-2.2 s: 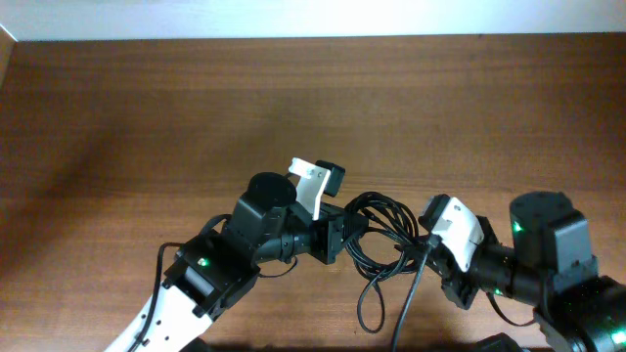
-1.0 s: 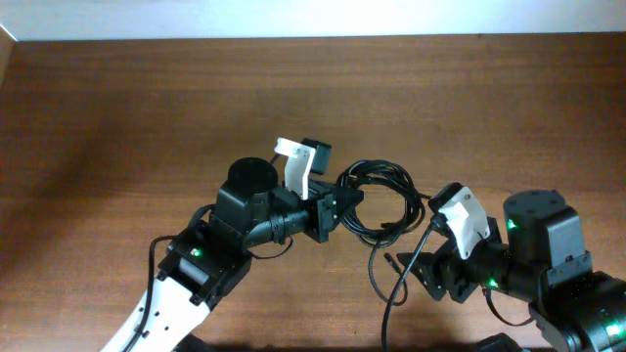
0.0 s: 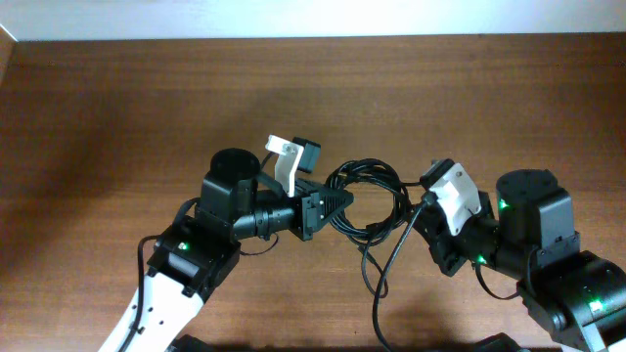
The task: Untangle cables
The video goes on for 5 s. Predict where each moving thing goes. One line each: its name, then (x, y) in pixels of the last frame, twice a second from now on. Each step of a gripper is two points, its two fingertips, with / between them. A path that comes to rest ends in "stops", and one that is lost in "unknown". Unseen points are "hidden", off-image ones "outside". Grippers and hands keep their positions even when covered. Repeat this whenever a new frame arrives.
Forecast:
tangled black cables: (370, 208) (370, 214) (362, 211) (348, 200) (342, 194) (346, 198) (352, 205) (362, 210) (366, 208) (363, 207) (385, 221)
robot's left gripper: (350, 197)/(352, 198) (353, 204)/(355, 205) (346, 195)/(347, 195) (328, 178)/(330, 178) (310, 178)/(312, 177) (322, 187)/(324, 187) (333, 196)/(335, 196) (348, 197)/(349, 198) (343, 189)/(345, 190) (341, 192)/(342, 193) (374, 214)/(375, 216)
robot's right gripper: (406, 215)/(411, 210) (403, 213)/(404, 212) (389, 222)/(389, 222) (375, 236)/(376, 236) (400, 217)/(414, 204) (389, 215)/(418, 193) (384, 213)/(413, 193) (400, 203)/(435, 190) (410, 202)/(447, 194) (425, 207)/(474, 194) (393, 221)/(437, 192)

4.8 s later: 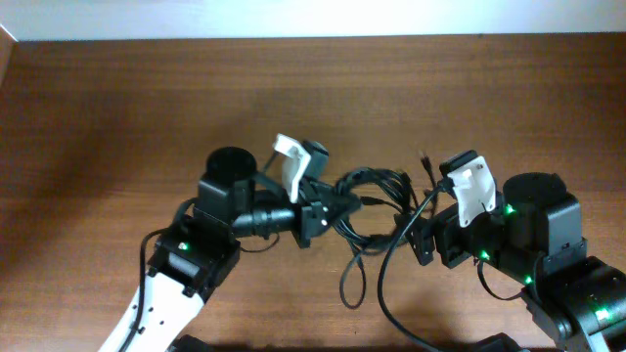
tangled black cables: (377, 215) (397, 230) (419, 213) (423, 214) (426, 215) (424, 217) (411, 221) (411, 214) (411, 207) (416, 203) (425, 204)
robot's left gripper: (358, 201)/(359, 202) (384, 213)/(385, 215) (373, 213)/(389, 239) (398, 210)/(410, 227) (406, 217)/(407, 217) (396, 227)/(396, 227) (348, 193)/(348, 193) (312, 187)/(324, 227) (343, 187)/(378, 211) (381, 198)/(381, 198) (407, 206)/(407, 206)
robot's right gripper: (397, 217)/(443, 189) (409, 211)/(410, 210) (441, 198)/(442, 198) (442, 198)/(442, 198) (450, 203)/(451, 203) (450, 204)/(450, 204) (446, 208)/(446, 208) (465, 192)/(465, 192) (443, 191)/(443, 191) (446, 194)/(446, 194) (461, 195)/(462, 195)

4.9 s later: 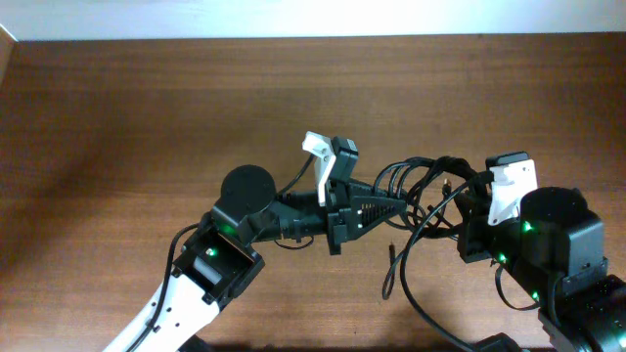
tangled black cables: (426, 203) (418, 205) (416, 201) (417, 201) (419, 199) (410, 204) (425, 207) (432, 210) (417, 211) (399, 214) (383, 231)
robot's left gripper: (404, 205)/(404, 205) (373, 186)/(373, 187) (346, 166)/(351, 182) (365, 208)/(402, 226) (412, 210)/(413, 210) (372, 202)/(372, 203) (339, 210)/(340, 210) (296, 192)/(332, 204) (332, 195)/(361, 221) (390, 202)/(412, 227) (383, 227)/(384, 228)
robot's right gripper: (461, 195)/(461, 195) (459, 197)/(459, 197) (466, 199)/(467, 198) (467, 198)/(467, 198) (469, 198)/(469, 198) (450, 203)/(451, 203) (448, 205)/(449, 205) (469, 200)/(470, 200) (444, 201)/(445, 201) (428, 202)/(429, 201) (404, 214)/(445, 197)

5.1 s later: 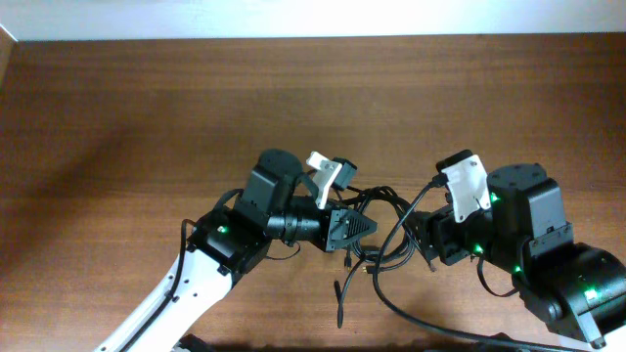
tangled black cables: (379, 235) (387, 240) (390, 239) (392, 238) (394, 238) (396, 238) (398, 238) (396, 236) (394, 233) (402, 228) (409, 229)
robot's left gripper: (374, 228)/(375, 228) (384, 232)/(384, 233) (372, 206)/(372, 206) (359, 200)/(359, 200) (385, 224)/(386, 225) (399, 228)/(399, 228) (400, 224)/(401, 224) (400, 223)/(401, 223) (368, 219)/(368, 219) (373, 230)/(373, 230) (387, 218)/(387, 219)
robot's right gripper: (406, 216)/(444, 198) (413, 211)/(413, 211) (429, 222)/(430, 222) (457, 215)/(469, 212) (419, 242)/(469, 205) (432, 224)/(445, 213) (418, 225)/(439, 207) (427, 218)/(428, 217) (442, 217)/(442, 216) (514, 247)/(515, 247) (492, 246)/(554, 256)

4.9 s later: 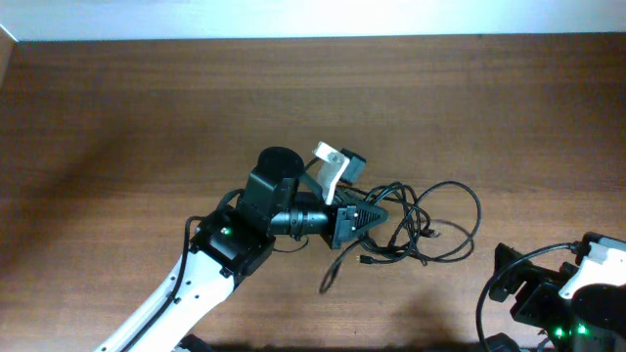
tangled black cables: (407, 225) (417, 247) (423, 259) (424, 251) (422, 231) (422, 231) (415, 257) (408, 262) (402, 239) (400, 227) (405, 213)
robot's left gripper: (386, 215)/(386, 215) (411, 246)/(411, 246) (417, 253)/(417, 253) (406, 232)/(406, 232) (382, 230)/(382, 230) (377, 212)/(377, 212) (391, 261)/(391, 261) (394, 259)/(394, 259) (404, 234)/(404, 235) (354, 204)/(354, 204) (341, 193)/(341, 193)
robot's right gripper: (499, 247)/(560, 265) (443, 279)/(489, 245) (454, 271)/(473, 256) (465, 252)/(465, 252) (500, 253)/(500, 253) (536, 254)/(540, 257) (439, 297)/(486, 248) (429, 326)/(460, 269) (444, 291)/(444, 291) (483, 222)/(483, 222) (519, 245)/(519, 245)

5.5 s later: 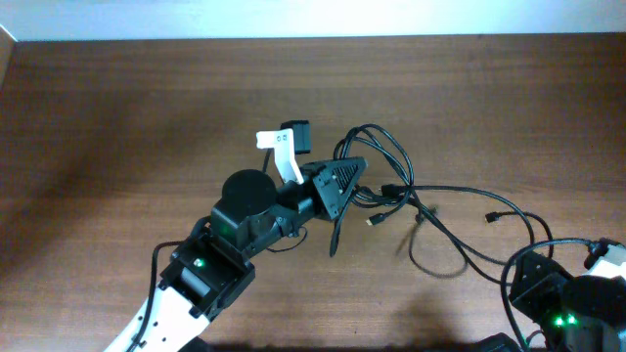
tangled black cables: (411, 199) (399, 217) (413, 235) (396, 233) (393, 244) (400, 272) (398, 275) (400, 277) (401, 270) (405, 278) (414, 284)
robot's left gripper: (360, 163)/(360, 163) (380, 195)/(380, 196) (397, 212)/(397, 213) (368, 192)/(368, 192) (364, 196)/(364, 196) (392, 266)/(392, 266) (393, 259)/(393, 260) (392, 259)/(392, 260) (393, 248)/(393, 249) (405, 266)/(405, 266) (406, 275)/(406, 275)
robot's right gripper: (522, 253)/(529, 259) (451, 264)/(508, 246) (448, 275)/(449, 273) (439, 263)/(440, 263) (455, 250)/(507, 238) (438, 253)/(486, 226) (429, 259)/(475, 223) (429, 258)/(474, 222) (429, 258)/(475, 223) (425, 249)/(466, 216) (454, 220)/(505, 204)

